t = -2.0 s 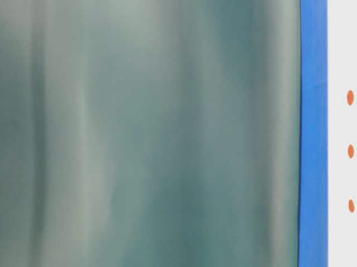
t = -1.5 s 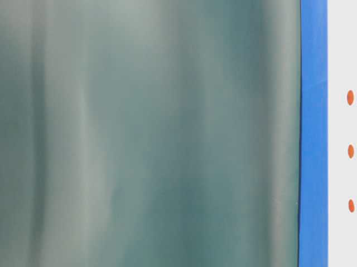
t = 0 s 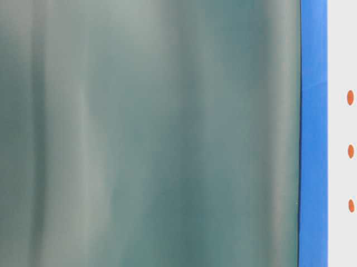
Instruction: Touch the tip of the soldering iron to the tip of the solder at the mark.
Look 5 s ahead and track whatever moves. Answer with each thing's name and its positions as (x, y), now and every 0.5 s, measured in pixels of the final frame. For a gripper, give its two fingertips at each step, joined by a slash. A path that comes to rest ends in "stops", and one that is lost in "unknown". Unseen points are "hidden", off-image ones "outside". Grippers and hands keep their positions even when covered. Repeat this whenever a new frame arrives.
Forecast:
red-handled soldering iron: hidden hidden hidden hidden hidden (293, 48) (293, 48) (293, 48) (293, 49) (293, 58) (308, 82)
yellow solder wire: hidden hidden hidden hidden hidden (312, 210) (311, 209) (321, 217) (345, 244) (355, 239) (356, 239)
left gripper: outside outside outside outside outside (302, 240)/(300, 235) (301, 237)/(298, 233) (307, 249)/(304, 244) (331, 266)/(329, 266) outside outside
right gripper: outside outside outside outside outside (301, 14)/(298, 10) (301, 14)/(298, 10) (301, 14)/(298, 10) (301, 15)/(298, 11) (301, 26)/(297, 21) (315, 50)/(312, 46)

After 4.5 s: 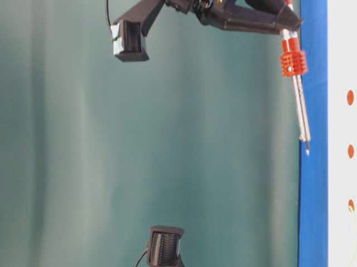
red-handled soldering iron: (292, 57) (308, 81) (323, 104) (326, 110) (325, 111) (325, 111) (325, 111) (312, 104) (297, 74) (296, 64) (297, 59)
yellow solder wire: (355, 239) (356, 239) (356, 239) (356, 239) (356, 239) (356, 239) (332, 242) (316, 247) (310, 250) (315, 231) (328, 214)
right gripper: (300, 24)/(297, 20) (314, 49)/(311, 44) (329, 74)/(325, 69) (331, 80)/(328, 75) (331, 81)/(327, 76) (331, 81)/(327, 76) (331, 81)/(327, 76) (318, 74)/(315, 69) (302, 43)/(298, 38) (302, 32)/(299, 27) (303, 26)/(300, 21)

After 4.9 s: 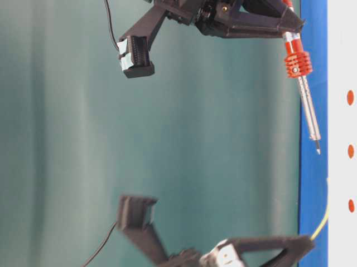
red-handled soldering iron: (297, 59) (299, 57) (311, 54) (322, 53) (326, 57) stops
yellow solder wire: (326, 216) (336, 208) (338, 210) (339, 211) (340, 211) (341, 211) (341, 211) (341, 211) (341, 211) (330, 211) (295, 219)
left gripper: (314, 243)/(311, 238) (337, 214)/(334, 209) (338, 216)/(335, 210) (339, 217)/(337, 211) (341, 217)/(338, 212) (341, 218)/(339, 212) (341, 218)/(339, 212) (341, 218)/(339, 212) (341, 218)/(339, 212) (323, 229)/(320, 223) (283, 251)/(280, 246)
right gripper: (303, 26)/(300, 21) (305, 24)/(301, 19) (316, 21)/(313, 16) (327, 20)/(324, 15) (332, 24)/(329, 19) stops

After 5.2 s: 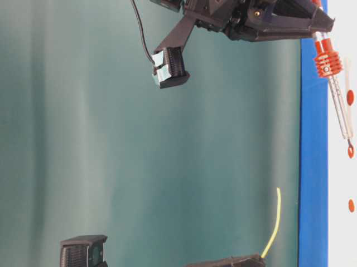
red-handled soldering iron: (326, 58) (286, 19) (280, 3) (280, 3) (284, 4) (288, 4) (310, 3) (325, 4) stops
yellow solder wire: (277, 225) (277, 225) (276, 225) (278, 202) (308, 184) (319, 176) (319, 175) (319, 176) (319, 175) (319, 175) (316, 176)
left gripper: (264, 261)/(261, 256) (264, 261)/(261, 256) (264, 260)/(261, 255) (280, 207)/(276, 201) (323, 174)/(320, 169) (339, 160)/(336, 154) stops

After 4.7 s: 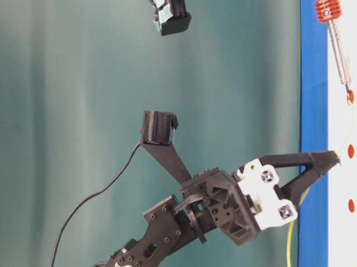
red-handled soldering iron: (326, 4) (326, 4) (326, 4) (326, 5) (319, 7) (284, 10) (246, 1) (295, 4) hidden hidden hidden
yellow solder wire: (319, 175) (314, 177) (310, 179) (296, 187) (252, 210) (254, 208) (253, 208) hidden hidden hidden hidden
left gripper: (339, 159)/(336, 153) (336, 160)/(333, 155) (332, 162)/(330, 157) (314, 174)/(311, 169) (250, 221)/(247, 216) (248, 234)/(244, 229) (245, 247)/(240, 242) outside outside outside outside

